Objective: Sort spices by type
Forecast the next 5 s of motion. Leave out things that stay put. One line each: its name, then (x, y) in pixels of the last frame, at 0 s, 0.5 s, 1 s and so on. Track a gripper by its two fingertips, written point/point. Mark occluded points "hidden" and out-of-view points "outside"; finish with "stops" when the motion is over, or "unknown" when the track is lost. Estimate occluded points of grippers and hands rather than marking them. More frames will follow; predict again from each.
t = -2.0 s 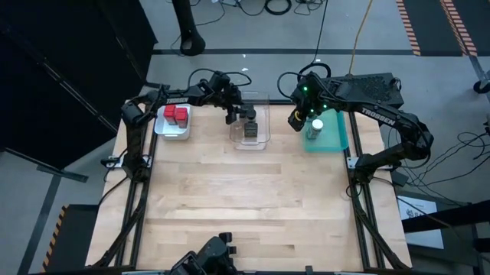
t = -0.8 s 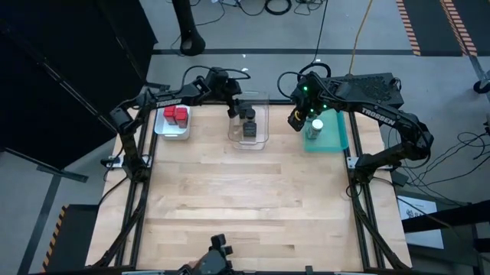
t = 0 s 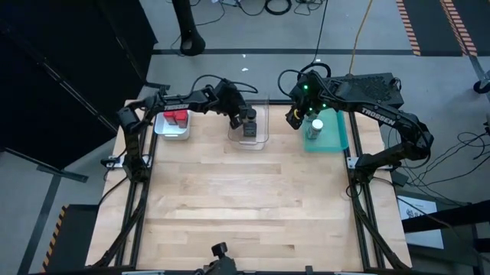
robot's left gripper: (242, 113)/(242, 113) (242, 108)/(242, 108) (236, 112)/(236, 112) (238, 124)/(238, 124) (241, 130)/(241, 130) (239, 131)/(239, 131) (203, 117)/(203, 118) (196, 121)/(196, 122) (184, 129)/(183, 130) (169, 132)/(169, 134) (182, 143)/(182, 144)
robot's right gripper: (286, 115)/(291, 108) (286, 115)/(291, 108) (280, 119)/(284, 112) (265, 147)/(265, 147) (265, 143)/(265, 143) (275, 149)/(275, 149) (274, 120)/(274, 120) (285, 112)/(285, 112) (301, 129)/(301, 129) (312, 133)/(312, 133) (317, 128)/(317, 128)

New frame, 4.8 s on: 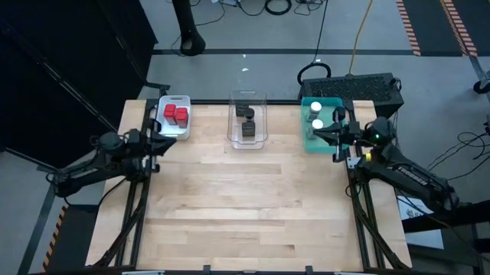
robot's left gripper: (176, 139)/(176, 140) (188, 151)/(188, 152) stops
robot's right gripper: (314, 131)/(314, 131) (320, 127)/(320, 127) (316, 129)/(316, 129) (313, 139)/(313, 139) (310, 144)/(310, 144) stops

